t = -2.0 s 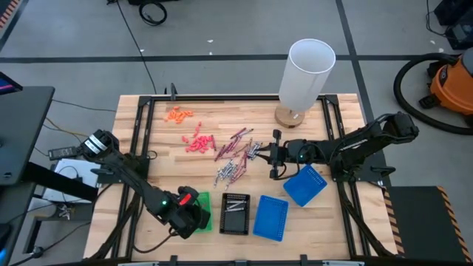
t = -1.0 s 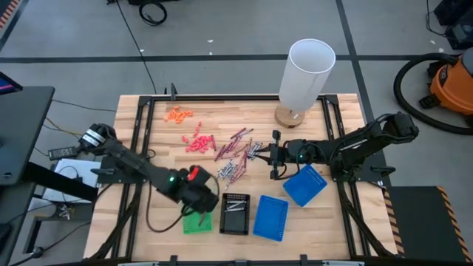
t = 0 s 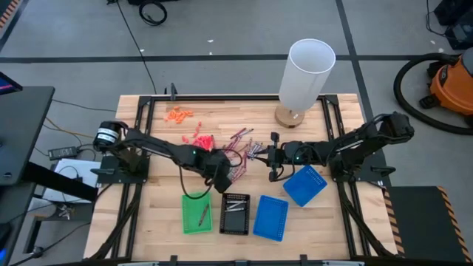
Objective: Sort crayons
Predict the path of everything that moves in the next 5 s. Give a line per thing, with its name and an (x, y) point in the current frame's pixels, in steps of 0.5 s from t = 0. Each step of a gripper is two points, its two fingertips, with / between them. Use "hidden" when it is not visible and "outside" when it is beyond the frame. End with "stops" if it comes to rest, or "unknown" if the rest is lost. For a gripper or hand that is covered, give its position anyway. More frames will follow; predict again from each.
gray crayon: hidden hidden hidden hidden hidden hidden hidden hidden (224, 174) (228, 166) (231, 163)
pink crayon: (236, 175) (236, 175) (236, 175) (241, 176) (255, 178) (269, 180) stops
robot's left gripper: (218, 173)/(222, 177) (214, 177)/(218, 181) (215, 177)/(218, 181) (213, 179)/(214, 180) (214, 175)/(215, 175) (230, 167)/(231, 167) (232, 168)/(232, 168) (223, 164)/(223, 165) (220, 171)/(220, 171) (227, 164)/(227, 164) (232, 163)/(232, 163)
robot's right gripper: (253, 157)/(253, 154) (253, 156)/(253, 154) (253, 156)/(253, 154) (253, 156)/(253, 154) (253, 158)/(253, 155) (270, 162)/(270, 159) (279, 175)/(282, 170) (274, 173)/(278, 169) (268, 174)/(273, 171) (241, 166)/(244, 159) (235, 164)/(237, 157)

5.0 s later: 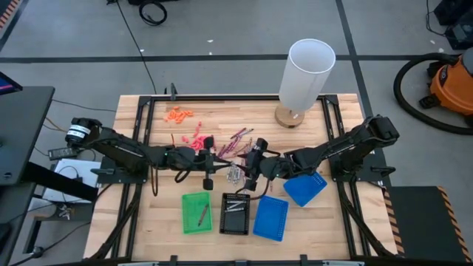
gray crayon: (231, 163) (232, 162) (232, 162) (231, 160) (234, 167) (251, 194) hidden (264, 216) stops
robot's left gripper: (232, 163)/(232, 163) (232, 162)/(232, 162) (233, 161)/(233, 161) (233, 159)/(233, 162) (230, 159)/(230, 167) (228, 162)/(228, 170) (228, 162)/(228, 170) (226, 168)/(225, 177) (214, 175)/(214, 184) (209, 176)/(208, 184) (201, 167)/(202, 175)
robot's right gripper: (235, 164)/(237, 157) (234, 166)/(236, 159) (230, 164)/(231, 158) (230, 159)/(231, 158) (235, 167)/(235, 166) (249, 195)/(249, 194) (266, 214)/(267, 213) (269, 219)/(271, 217) (266, 198)/(269, 195) (263, 184)/(266, 181) (271, 173)/(275, 170)

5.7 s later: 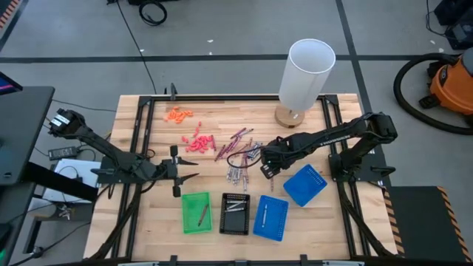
pink crayon: (271, 181) (271, 181) (271, 181) (271, 181) (270, 180) (268, 176) (266, 178) (266, 186) (266, 193) (268, 197) hidden
robot's right gripper: (273, 169)/(279, 165) (270, 175)/(277, 171) (268, 179)/(275, 175) (268, 177)/(270, 175) (266, 176)/(266, 175) (263, 172)/(264, 172) (261, 171)/(262, 171) (262, 183)/(262, 183) (264, 194)/(265, 194) (266, 198)/(266, 197) (266, 203)/(267, 203)

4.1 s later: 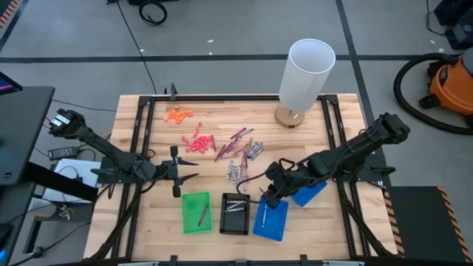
pink crayon: (266, 194) (268, 197) hidden hidden hidden hidden hidden hidden hidden hidden (299, 185)
robot's right gripper: (264, 195)/(265, 195) (266, 199)/(267, 198) (263, 205)/(264, 205) (249, 207)/(249, 207) (271, 194)/(272, 194) (296, 181)/(296, 180) (305, 181)/(306, 181) (303, 184)/(306, 183) (285, 174)/(289, 171) (263, 168)/(266, 163) (256, 162)/(256, 156)

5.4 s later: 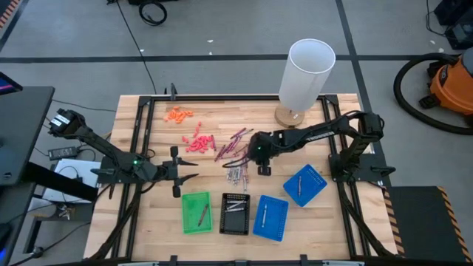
gray crayon: hidden hidden hidden (258, 156) (262, 163) hidden hidden hidden (235, 207) stops
robot's right gripper: (254, 162)/(254, 156) (256, 158)/(256, 153) (259, 160)/(259, 155) (263, 164)/(263, 163) (262, 167)/(262, 167) (245, 183)/(245, 182) (238, 200)/(238, 199) (234, 206)/(234, 204) (235, 201)/(235, 196) (244, 164)/(246, 160) (253, 150)/(256, 146)

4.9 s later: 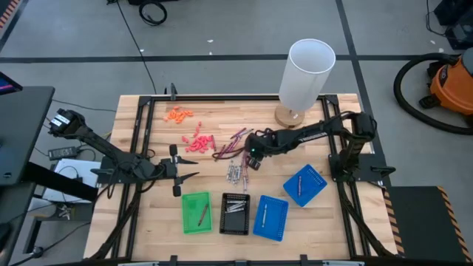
robot's right gripper: (253, 152)/(255, 148) (256, 149)/(258, 145) (257, 153)/(260, 149) (269, 160)/(268, 155) (276, 163)/(274, 159) (277, 163)/(276, 161) (269, 163)/(269, 162) (253, 170)/(253, 169) (243, 183)/(243, 182) (236, 202)/(235, 201) (234, 209)/(234, 207)

